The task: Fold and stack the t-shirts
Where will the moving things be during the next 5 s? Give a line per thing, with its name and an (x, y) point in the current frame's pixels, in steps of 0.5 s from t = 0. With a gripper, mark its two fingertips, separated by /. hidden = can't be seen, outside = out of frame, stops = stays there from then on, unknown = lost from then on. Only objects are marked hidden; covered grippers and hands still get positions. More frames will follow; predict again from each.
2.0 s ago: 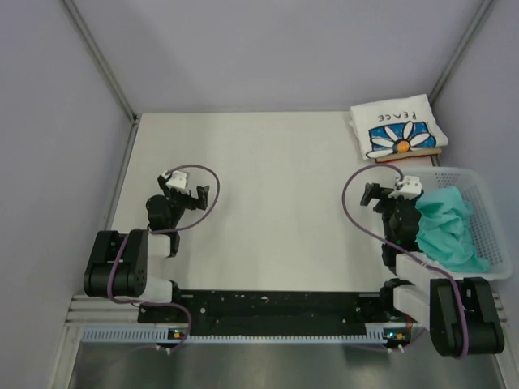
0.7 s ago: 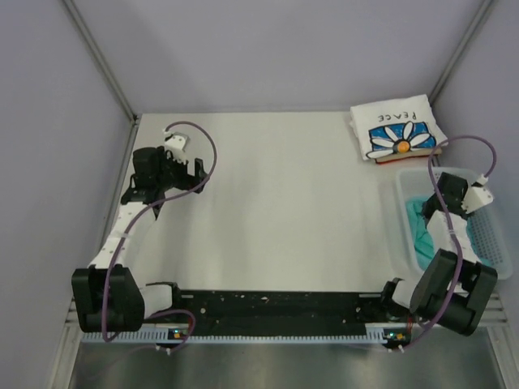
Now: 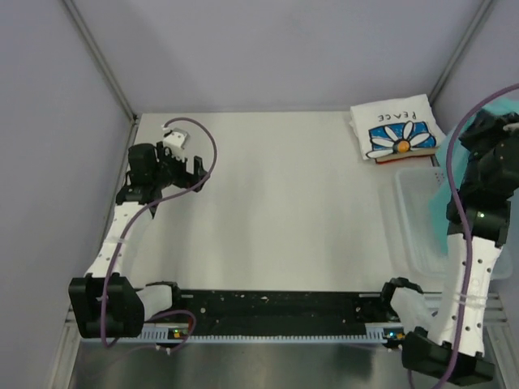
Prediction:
teal t-shirt: (469, 177) (282, 136) (247, 219) (247, 219) (248, 219) (256, 221) (267, 225) (274, 228) (274, 225) (277, 198) (256, 217)
robot's left gripper: (185, 164)/(209, 174) (156, 156)/(184, 162) (145, 152)/(174, 159) (139, 175)/(168, 181) (119, 185)/(148, 186) (146, 181)/(172, 187) (204, 187)/(220, 205) (239, 256)/(237, 282) (235, 272)/(235, 272) (221, 201)/(221, 201) (216, 215)/(216, 215)
robot's right gripper: (483, 111)/(484, 112) (278, 76)/(279, 75) (296, 171)/(312, 173) (239, 198)/(248, 184) (224, 228)/(229, 217) (263, 205)/(263, 205) (345, 222)/(360, 231) (288, 193)/(306, 189) (302, 223)/(304, 222) (328, 166)/(328, 166) (311, 175)/(320, 172)

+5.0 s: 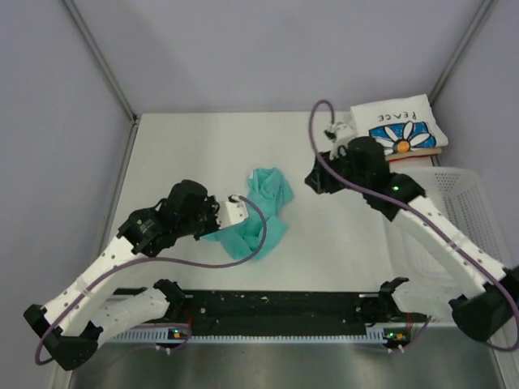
teal t-shirt: (255, 218) (248, 226) (249, 222) (293, 173) (303, 211) (293, 157) (310, 203) (282, 200) (276, 199) stops
robot's left gripper: (215, 219)/(215, 219) (211, 236)/(211, 236) (199, 225)/(199, 225) (183, 190)/(183, 190) (195, 182)/(195, 182) (200, 180)/(200, 180) (209, 196)/(209, 196) (204, 176)/(216, 187) (203, 173)/(217, 187) (210, 204)/(219, 222) (220, 215)/(226, 233)
robot's right gripper: (305, 180)/(316, 176) (265, 233)/(281, 227) (276, 217)/(276, 217) (339, 136)/(339, 135) (326, 117)/(327, 116) (337, 114)/(338, 114) (359, 118)/(359, 118) (281, 120)/(294, 115) (317, 174)/(338, 170) (315, 244)/(331, 241) (328, 256)/(329, 256)

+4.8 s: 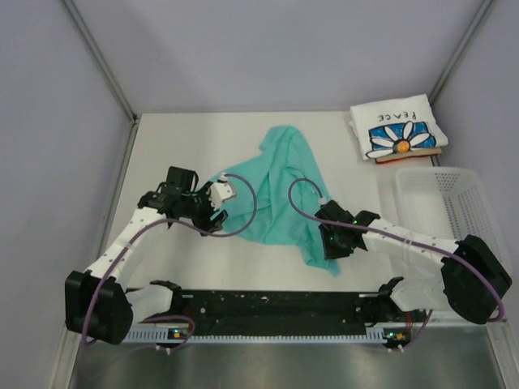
teal t-shirt: (276, 199) (274, 194) (279, 185) (286, 195) (292, 208) (293, 211) (293, 211) (293, 210) (292, 208) (284, 171) (337, 184)
robot's left gripper: (215, 210)/(222, 228) (224, 220)/(228, 237) (226, 216)/(226, 216) (214, 201)/(214, 201) (204, 194)/(207, 199) (205, 198)/(211, 207) (211, 223)/(214, 227) (210, 224)/(210, 224) (203, 204)/(203, 204) (165, 163)/(165, 163) (125, 141)/(125, 141)
robot's right gripper: (327, 257)/(332, 256) (320, 223)/(321, 223) (332, 189)/(333, 189) (358, 150)/(358, 149) (341, 151)/(341, 151) (326, 160)/(327, 160) (326, 161)/(327, 161) (327, 160)/(327, 160) (336, 153)/(336, 153) (361, 118)/(362, 117) (393, 110)/(394, 110)

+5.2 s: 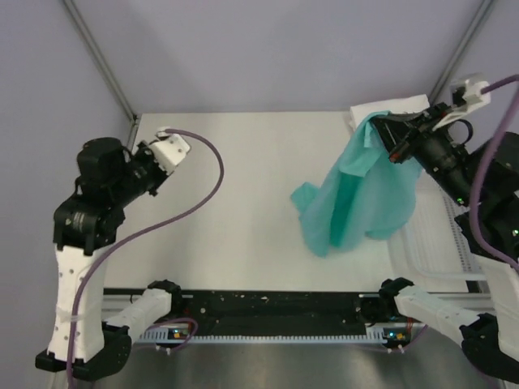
teal t-shirt: (363, 191) (359, 206) (359, 208) (359, 208) (360, 209) (329, 194) (277, 169) (274, 200) (279, 225) (274, 222) (274, 227)
robot's left gripper: (168, 157)/(171, 162) (274, 226)/(274, 244) (339, 251)/(338, 269) (340, 255)/(341, 267) (321, 250)/(321, 250) (220, 152)/(220, 152) (119, 130)/(119, 130) (108, 128)/(108, 128) (183, 147)/(183, 147) (188, 156)/(188, 156) (185, 173)/(185, 173)
robot's right gripper: (371, 113)/(372, 112) (372, 149)/(373, 149) (395, 160)/(396, 160) (396, 159)/(396, 159) (397, 158)/(398, 158) (404, 127)/(405, 128) (411, 124)/(412, 123) (411, 121)/(412, 121) (342, 143)/(343, 143) (336, 161)/(336, 161) (341, 187)/(341, 187)

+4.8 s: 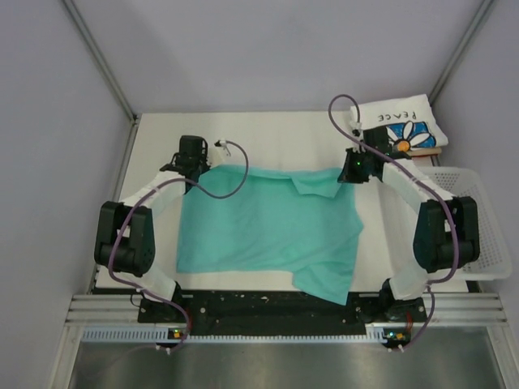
teal t-shirt: (274, 226) (274, 230) (274, 231) (274, 232) (274, 232) (275, 230) (276, 229) (276, 229) (276, 228) (274, 213) (272, 208)
robot's left gripper: (186, 165)/(186, 165) (186, 180)/(186, 180) (186, 187)/(186, 187) (184, 180)/(190, 196) (194, 185)/(197, 187) (186, 174)/(194, 183) (192, 245)/(194, 259) (185, 260)/(186, 274) (184, 260)/(184, 260) (189, 231)/(189, 231) (189, 215)/(189, 215)
robot's right gripper: (339, 180)/(340, 180) (340, 202)/(340, 202) (340, 217)/(341, 217) (351, 197)/(354, 198) (346, 185)/(346, 185) (343, 171)/(348, 171) (323, 238)/(327, 219) (344, 297)/(333, 279) (335, 286)/(335, 286) (318, 225)/(318, 224) (329, 201)/(329, 200)

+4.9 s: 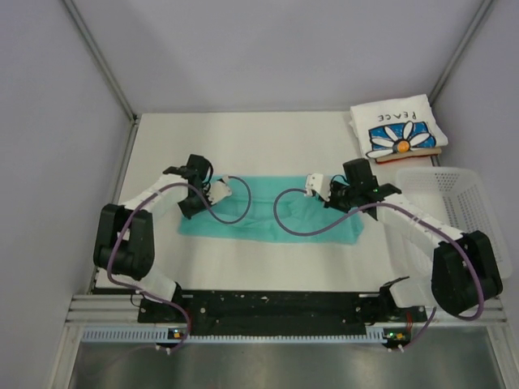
teal t-shirt: (272, 208) (272, 207) (272, 207) (272, 207) (268, 200) (267, 198) (265, 197) (250, 200) (250, 200) (262, 200) (264, 200)
robot's left gripper: (189, 216)/(189, 216) (186, 213)/(187, 214) (170, 187)/(177, 192) (187, 198)/(190, 201) (184, 211)/(187, 213) (179, 195)/(186, 201) (182, 188)/(186, 192) (186, 225)/(191, 232) (174, 213)/(180, 219) (214, 243)/(217, 252) (228, 245)/(226, 266)
robot's right gripper: (328, 201)/(328, 200) (334, 198)/(334, 198) (336, 191)/(341, 184) (343, 183)/(344, 183) (343, 197)/(343, 197) (345, 184)/(345, 184) (335, 199)/(336, 199) (320, 146)/(321, 146) (321, 168)/(325, 169) (305, 132)/(314, 136) (293, 169)/(302, 149)

